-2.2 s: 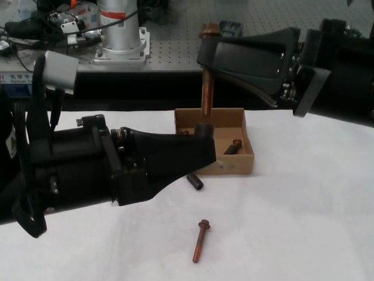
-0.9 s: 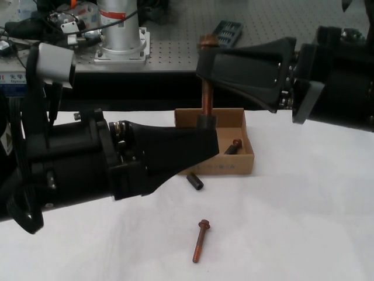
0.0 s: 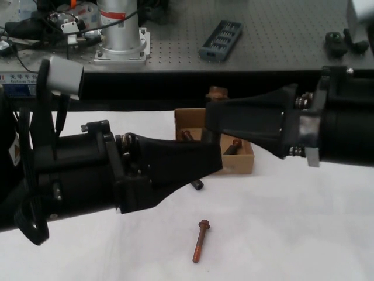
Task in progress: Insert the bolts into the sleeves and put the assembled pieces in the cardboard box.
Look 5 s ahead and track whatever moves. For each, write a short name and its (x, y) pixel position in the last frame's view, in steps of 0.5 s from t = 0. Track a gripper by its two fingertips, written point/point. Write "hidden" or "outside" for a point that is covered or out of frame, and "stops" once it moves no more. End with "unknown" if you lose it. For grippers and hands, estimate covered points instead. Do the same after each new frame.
copper bolt: (212, 128) (208, 132) (196, 143) (173, 150) (208, 118) (224, 119) (217, 139) (212, 151) stops
black sleeve: (209, 145) (206, 146) (197, 129) (175, 139) (211, 111) (226, 114) (217, 137) (212, 151) stops
left gripper: (220, 157)/(215, 150) (217, 159)/(212, 152) (208, 139)/(205, 133) (187, 148)/(183, 142) (219, 115)/(210, 109) (230, 117)/(222, 113) (227, 132)/(210, 126) (214, 154)/(190, 145) (185, 187)/(160, 172) (157, 202)/(127, 186) (132, 189)/(98, 175)
right gripper: (207, 117)/(208, 113) (199, 125)/(201, 119) (188, 168)/(192, 161) (269, 150)/(272, 146) (345, 273)/(356, 263) (362, 274)/(373, 266) (362, 274)/(373, 266) (362, 274)/(373, 266) outside outside (310, 243)/(318, 231)

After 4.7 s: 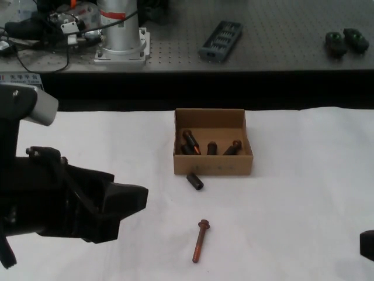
copper bolt: (200, 241) (200, 241) (200, 241) (200, 241) (200, 241) (207, 235) (214, 229) (273, 234) (349, 246) (359, 257) (370, 267)
left gripper: (146, 198)/(113, 183) (123, 183)/(88, 170) (75, 162)/(34, 150) (73, 164)/(33, 151) (72, 166)/(32, 153) (74, 173)/(34, 158) (76, 182)/(36, 165) (102, 188)/(82, 165) (141, 192)/(148, 163) (160, 190)/(179, 170) (180, 188)/(211, 176)
right gripper: (362, 244)/(373, 236) (276, 243)/(280, 227) (217, 242)/(225, 222) (206, 241)/(220, 231) (195, 240)/(214, 239) (199, 233)/(216, 233) (207, 225)/(220, 223) (263, 228)/(272, 223) (336, 238)/(342, 231) (348, 250)/(354, 243) (360, 262)/(366, 256)

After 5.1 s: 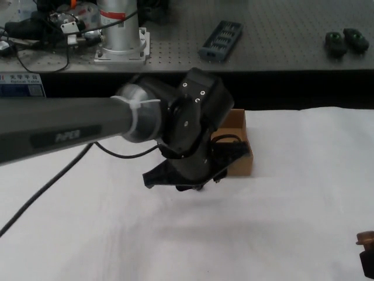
copper bolt: (372, 269) (369, 275) (369, 275) (369, 275) (368, 274) (367, 275) (366, 274) (372, 275) (369, 255) (274, 191) (241, 138)
black sleeve: (195, 181) (195, 181) (195, 181) (195, 181) (195, 181) (196, 181) (199, 182) (207, 189) (191, 193) (190, 213) (194, 190)
left gripper: (183, 187)/(217, 177) (164, 180)/(196, 170) (166, 186)/(198, 173) (178, 187)/(206, 176) (182, 190)/(205, 180) (190, 187)/(202, 181) (194, 186)/(205, 181) (202, 192)/(215, 189) (185, 196)/(199, 194) (195, 214)/(198, 208) (202, 191)/(200, 184)
right gripper: (363, 264)/(369, 258) (359, 272)/(366, 265) (359, 272)/(365, 265) (359, 272)/(365, 265) (358, 272)/(364, 265) (357, 273)/(363, 266) (357, 271)/(363, 264) (363, 271)/(370, 264) (358, 249)/(364, 242) (264, 183)/(268, 178) (233, 128)/(236, 123)

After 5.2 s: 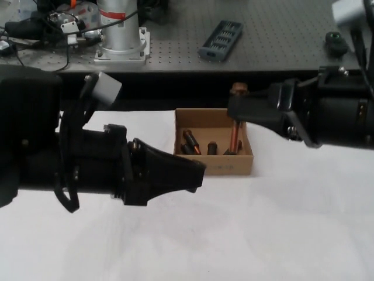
copper bolt: (236, 118) (234, 102) (228, 92) (219, 84) (217, 81) (216, 82) (211, 90) (208, 108) (207, 127) (200, 118) (168, 105)
black sleeve: (196, 177) (201, 165) (205, 152) (208, 147) (211, 131) (211, 130) (210, 139) (208, 136) (206, 130) (202, 109) (169, 98)
left gripper: (203, 177)/(200, 171) (208, 164)/(206, 158) (212, 152)/(210, 146) (214, 146)/(212, 140) (218, 129)/(215, 124) (218, 129)/(215, 123) (217, 138)/(214, 132) (215, 135)/(212, 129) (213, 130)/(210, 124) (209, 107)/(206, 102) (175, 100)/(171, 94)
right gripper: (228, 108)/(232, 104) (227, 91)/(230, 88) (221, 79)/(224, 79) (212, 71)/(215, 73) (212, 68)/(214, 70) (210, 70)/(213, 71) (203, 81)/(205, 80) (204, 98)/(206, 95) (207, 117)/(209, 111) (209, 131)/(202, 124) (296, 210)/(321, 194)

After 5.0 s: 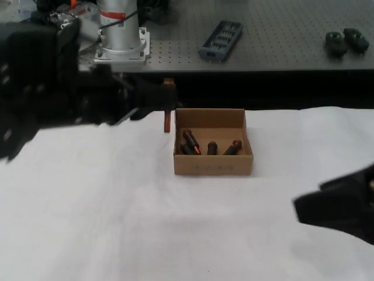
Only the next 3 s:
copper bolt: (168, 105) (189, 110) (217, 136) (226, 149) stops
black sleeve: (169, 98) (190, 104) (218, 132) (227, 149) stops
left gripper: (175, 100)/(171, 94) (195, 107)/(188, 101) (220, 130)/(209, 124) (219, 133)/(205, 122) (200, 123)/(191, 101) (148, 191)/(130, 173) outside
right gripper: (296, 210)/(321, 194) (343, 222)/(367, 202) (347, 230)/(372, 211) (347, 229)/(372, 211) outside outside (358, 280)/(373, 275)

